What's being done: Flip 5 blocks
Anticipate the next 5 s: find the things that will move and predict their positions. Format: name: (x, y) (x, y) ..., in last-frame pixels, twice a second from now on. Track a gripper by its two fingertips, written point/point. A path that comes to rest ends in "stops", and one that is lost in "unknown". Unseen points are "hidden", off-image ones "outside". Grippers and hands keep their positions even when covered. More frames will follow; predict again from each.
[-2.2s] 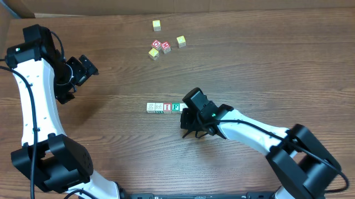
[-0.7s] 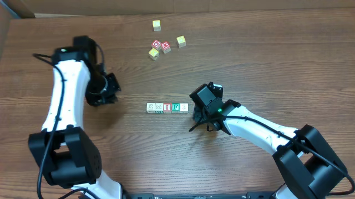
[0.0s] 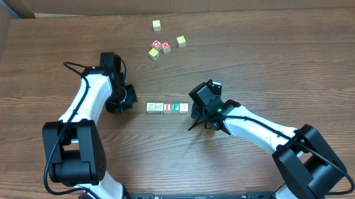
white letter E block: (151, 108) (151, 108) (151, 108) (151, 108) (151, 108) (150, 108) (150, 107) (149, 104) (150, 102) stops
robot's left gripper: (130, 107)/(130, 107) (139, 104)/(139, 104) (144, 107)/(144, 107) (144, 107)/(144, 107) (144, 108)/(144, 108) (144, 107)/(144, 107) (144, 107)/(144, 107) (144, 103)/(144, 103) (144, 101)/(144, 101) (144, 100)/(144, 100) (144, 98)/(144, 98)
robot's right gripper: (201, 108)/(201, 108) (200, 109)/(200, 109) (200, 109)/(200, 109) (196, 109)/(196, 109) (194, 109)/(194, 109) (191, 109)/(191, 109) (188, 109)/(188, 109) (187, 110)/(187, 110) (187, 111)/(187, 111) (186, 112)/(186, 112) (184, 114)/(184, 114)

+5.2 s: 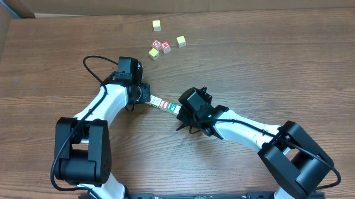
white letter E block: (149, 99) (148, 98) (148, 97) (148, 97) (148, 96) (149, 95) (151, 94) (153, 93) (155, 91) stops
green letter F block: (171, 108) (170, 108) (169, 108) (169, 108) (168, 109) (167, 110) (167, 110) stops
white block with blue side: (179, 111) (178, 112) (176, 112) (176, 112) (175, 113) (174, 115) (172, 116) (171, 118) stops
robot's left gripper: (143, 96)/(143, 96) (139, 96)/(143, 96) (141, 95)/(142, 95) (142, 93)/(142, 93) (143, 92)/(143, 92) (145, 90)/(145, 90) (146, 90)/(146, 90) (149, 88)/(149, 88) (155, 88)/(155, 88) (158, 88)/(158, 88) (158, 77)/(158, 77)
robot's right gripper: (183, 115)/(183, 115) (183, 115)/(183, 115) (181, 117)/(181, 117) (180, 117)/(180, 117) (179, 118)/(179, 118) (177, 120)/(177, 120) (172, 123)/(172, 123) stops

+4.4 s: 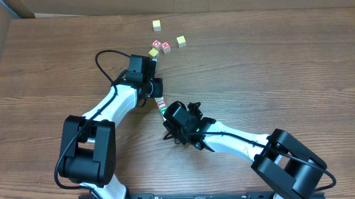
white block with blue side: (168, 118) (168, 118) (168, 118) (168, 118) (168, 118) (167, 119) (164, 120) (160, 121) stops
robot's left gripper: (158, 88)/(158, 88) (158, 82)/(158, 82) (154, 80)/(154, 80) (153, 80)/(153, 80) (153, 84)/(153, 84) (155, 84)/(155, 84) (158, 83)/(159, 83) (160, 83)/(160, 83) (160, 81)/(160, 81) (152, 67)/(152, 67) (124, 79)/(124, 79)
robot's right gripper: (170, 125)/(170, 125) (171, 124)/(171, 124) (173, 125)/(174, 125) (174, 126)/(174, 126) (174, 126)/(174, 126) (172, 125)/(172, 125) (168, 125)/(168, 125) (163, 127)/(163, 127) (162, 129)/(162, 129) (163, 130)/(163, 130) (175, 122)/(175, 122)

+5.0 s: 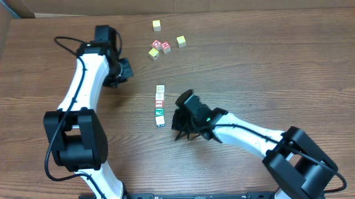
robot's left gripper: (124, 79)/(124, 79) (107, 84)/(110, 82) (95, 89)/(118, 78) stops
robot's right gripper: (175, 122)/(175, 122) (164, 138)/(164, 138) (158, 140)/(158, 140) (159, 136)/(159, 136) (160, 135)/(160, 135) (164, 128)/(164, 128) (162, 131)/(162, 131) (158, 129)/(158, 129) (157, 130)/(157, 130) (160, 129)/(160, 129) (158, 127)/(158, 127)

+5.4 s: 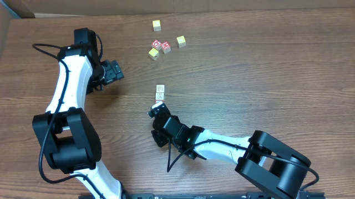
robot's right gripper: (156, 126)/(156, 126) (152, 113)/(152, 113) (212, 86)/(221, 86) (215, 88)/(241, 87) (215, 88)/(241, 86) (215, 88)/(241, 86) (217, 80)/(245, 78) (253, 68)/(287, 68) (285, 100)/(317, 101) (297, 117)/(332, 106) (271, 110)/(302, 102)

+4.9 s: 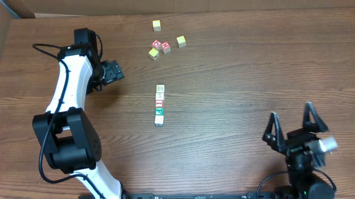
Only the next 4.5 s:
robot's left gripper: (95, 90)/(118, 78) (95, 90)/(118, 78) (95, 90)/(118, 78) (95, 90)/(118, 78) (95, 90)/(118, 78) (95, 90)/(118, 78) (101, 80)/(126, 70) (88, 65)/(122, 55) (83, 103)/(116, 91) (88, 131)/(116, 118)
robot's right gripper: (275, 112)/(308, 103) (257, 114)/(285, 110) stops

